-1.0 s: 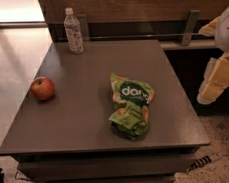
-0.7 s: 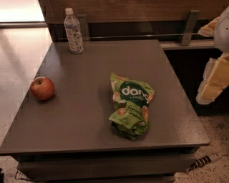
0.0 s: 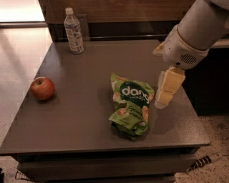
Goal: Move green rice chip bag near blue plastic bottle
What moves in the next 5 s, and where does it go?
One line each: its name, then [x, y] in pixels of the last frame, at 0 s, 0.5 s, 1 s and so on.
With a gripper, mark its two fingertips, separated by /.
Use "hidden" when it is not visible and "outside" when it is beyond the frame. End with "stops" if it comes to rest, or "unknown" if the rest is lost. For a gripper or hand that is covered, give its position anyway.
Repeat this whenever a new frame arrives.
green rice chip bag: [131, 106] [131, 106] [132, 105] [131, 106] [130, 107] [129, 108] [129, 110] [129, 111] [135, 100] [137, 74] [138, 48]
robot gripper with yellow fingers: [160, 106]/[154, 53] [140, 119]/[139, 68] [131, 125]/[132, 75] [128, 127]/[130, 78] [128, 126]/[129, 86] [127, 125]/[129, 96] [128, 124]/[130, 100] [128, 123]/[130, 105] [134, 112]/[137, 96] [138, 84]/[140, 69] [142, 56]/[142, 41]

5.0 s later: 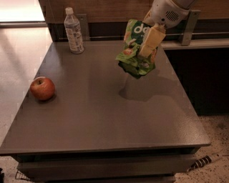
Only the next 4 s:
green rice chip bag: [138, 48] [137, 30] [133, 25] [130, 24] [125, 25] [113, 30] [104, 37] stops
robot gripper with yellow fingers: [142, 56]/[142, 41] [140, 40]/[140, 26] [137, 35]/[137, 22] [132, 34]/[132, 21] [124, 34]/[124, 23] [112, 38]/[112, 28] [101, 44]/[102, 34] stops

